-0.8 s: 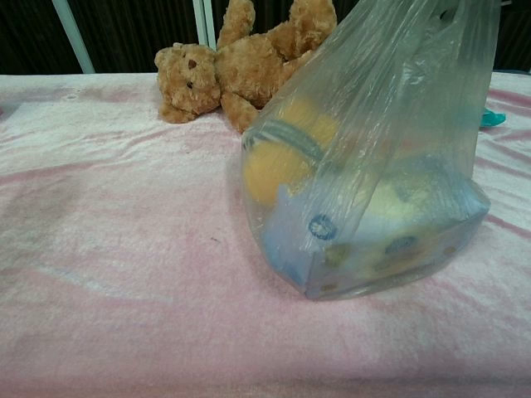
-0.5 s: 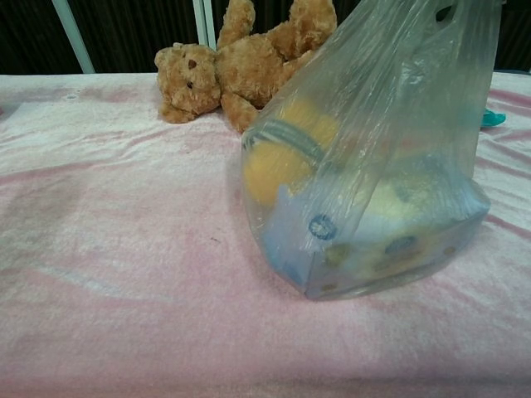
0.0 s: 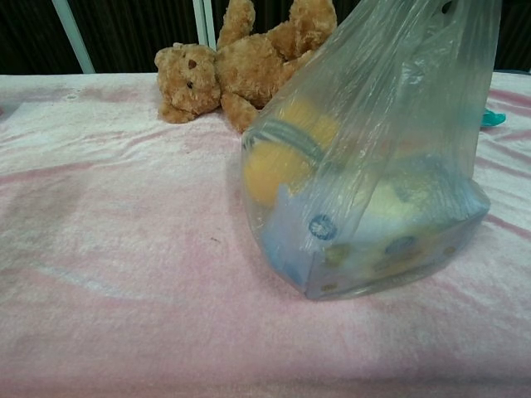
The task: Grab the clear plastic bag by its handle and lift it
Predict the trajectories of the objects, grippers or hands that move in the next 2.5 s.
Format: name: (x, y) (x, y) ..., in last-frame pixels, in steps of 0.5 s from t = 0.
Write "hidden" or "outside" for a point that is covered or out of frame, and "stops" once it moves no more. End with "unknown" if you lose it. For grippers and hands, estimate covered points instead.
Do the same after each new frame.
clear plastic bag with contents: (378, 158) (378, 157) (377, 151) (373, 145) (380, 127) (399, 115)

